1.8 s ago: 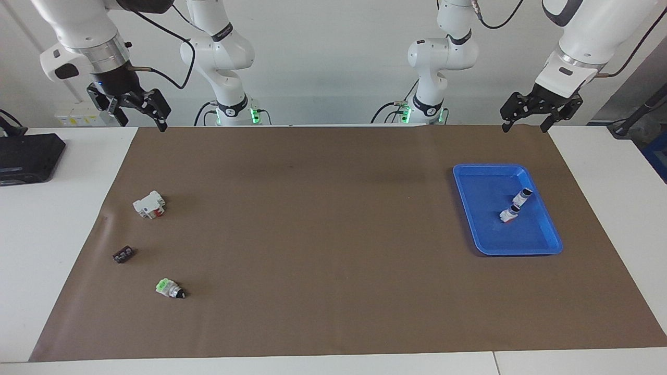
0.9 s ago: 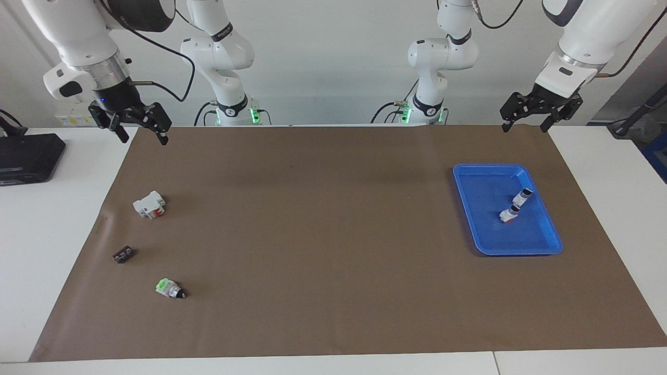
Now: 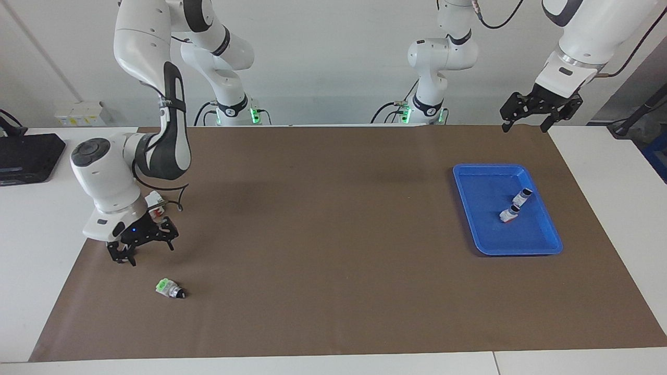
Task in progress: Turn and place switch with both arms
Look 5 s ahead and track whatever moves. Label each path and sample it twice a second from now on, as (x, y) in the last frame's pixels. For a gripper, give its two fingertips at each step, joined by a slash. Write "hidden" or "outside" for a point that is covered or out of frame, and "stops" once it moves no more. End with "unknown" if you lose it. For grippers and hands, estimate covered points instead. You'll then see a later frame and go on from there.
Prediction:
green and white switch with black knob: (170, 289) (170, 289) (170, 288) (171, 288) (172, 288) (173, 287) (212, 272) (269, 252) (347, 231) (367, 223) (392, 196)
robot's left gripper: (507, 129)/(543, 129) (507, 129)/(543, 129) (507, 129)/(543, 129) (507, 129)/(543, 129) (507, 129)/(543, 129) (507, 129)/(543, 129) (507, 129)/(543, 129) (507, 129)/(543, 129) (501, 131)/(537, 131) (498, 135)/(535, 136) (484, 136)/(511, 137)
robot's right gripper: (135, 262)/(170, 248) (146, 289)/(176, 268) (151, 291)/(178, 270) (162, 291)/(179, 277) (158, 291)/(175, 277) (165, 290)/(178, 280) (191, 289)/(201, 277) (261, 261)/(267, 247) (343, 240)/(348, 227) (363, 233)/(366, 220) (387, 206)/(390, 195)

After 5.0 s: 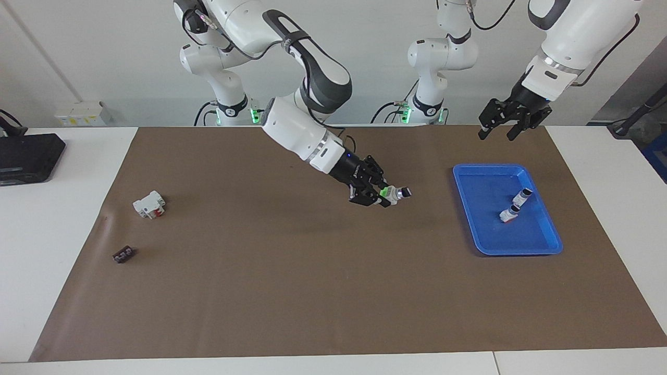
green and white switch with black knob: (394, 194) (405, 179) stops
robot's left gripper: (483, 136)/(509, 137) (458, 143)/(480, 143) (445, 165)/(456, 163) (438, 177)/(442, 174) (435, 177)/(437, 174) (430, 175)/(432, 172) (421, 174)/(424, 171) (416, 173)/(419, 170) (417, 173)/(418, 172) (418, 175)/(419, 173) (420, 180)/(422, 178)
robot's right gripper: (389, 205)/(392, 193) (400, 190)/(403, 179) stops

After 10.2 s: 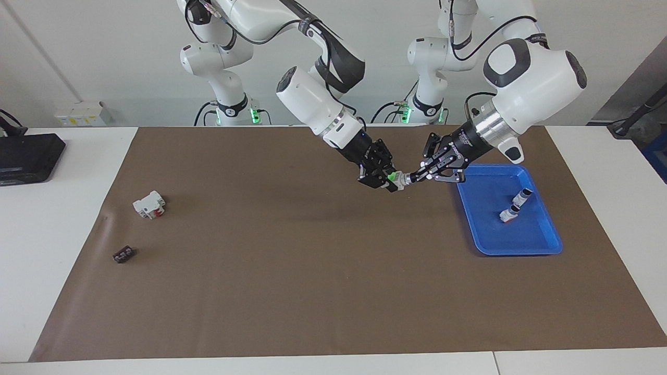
green and white switch with black knob: (402, 179) (403, 184) (406, 193) (468, 206) (511, 214) (498, 209) (486, 204) stops
robot's left gripper: (419, 179)/(418, 176) (420, 182)/(418, 178) (423, 186)/(421, 183) (484, 199)/(482, 196) (528, 209)/(527, 206) (510, 206)/(510, 204) (496, 200)/(497, 198) (496, 202)/(500, 195) (511, 203)/(523, 187) (519, 192)/(545, 183) (520, 156)/(553, 153)
robot's right gripper: (395, 190)/(398, 179) (394, 190)/(400, 173) (390, 191)/(400, 166) (332, 228)/(352, 202) (230, 266)/(264, 242) (162, 250)/(203, 237) (114, 177)/(155, 178) (110, 142)/(149, 146) (112, 138)/(151, 142) (124, 140)/(162, 143) (128, 138)/(166, 141)

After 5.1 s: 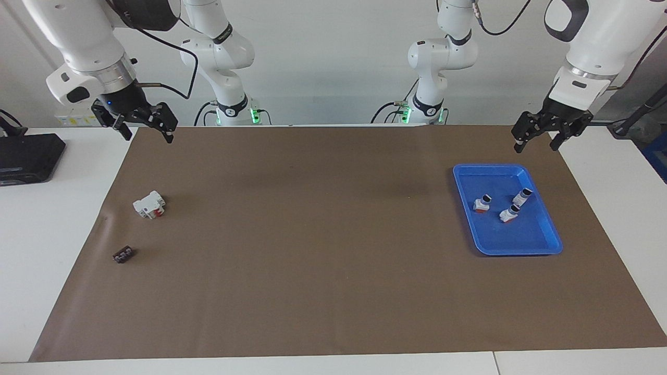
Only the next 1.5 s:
robot's left gripper: (520, 149)/(553, 147) (519, 135)/(555, 134) stops

